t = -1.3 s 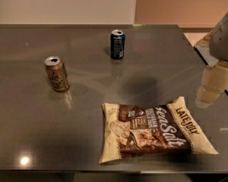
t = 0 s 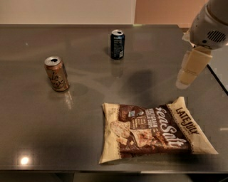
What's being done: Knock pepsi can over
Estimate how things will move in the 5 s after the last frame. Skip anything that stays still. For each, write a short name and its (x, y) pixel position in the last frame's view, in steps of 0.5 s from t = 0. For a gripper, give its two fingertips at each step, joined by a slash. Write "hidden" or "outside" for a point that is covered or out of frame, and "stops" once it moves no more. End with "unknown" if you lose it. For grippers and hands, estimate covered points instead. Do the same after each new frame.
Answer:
robot gripper: (181, 86)/(184, 66) (167, 75)/(170, 57) (156, 67)/(159, 50) (146, 61)/(150, 46) (137, 57)/(141, 43) (128, 53)/(133, 40) (119, 51)/(124, 38) (112, 49)/(117, 36) (108, 48)/(113, 36) (110, 44)/(113, 37) (113, 41)/(115, 36)

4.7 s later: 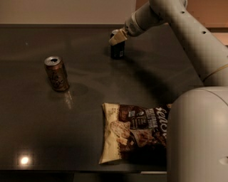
blue pepsi can: (118, 44) (120, 42) (125, 41) (131, 42) (138, 45) (141, 50) (143, 55) (143, 58) (144, 62) (143, 65) (143, 69)
robot gripper: (111, 43)/(113, 38) (114, 41)/(116, 36) (119, 39)/(121, 34) (125, 40)/(127, 35) (131, 44)/(132, 37) (134, 50)/(135, 43) (136, 54)/(137, 47) (136, 58)/(137, 51) (136, 62)/(138, 54) (136, 66)/(137, 58) (136, 70)/(137, 62)

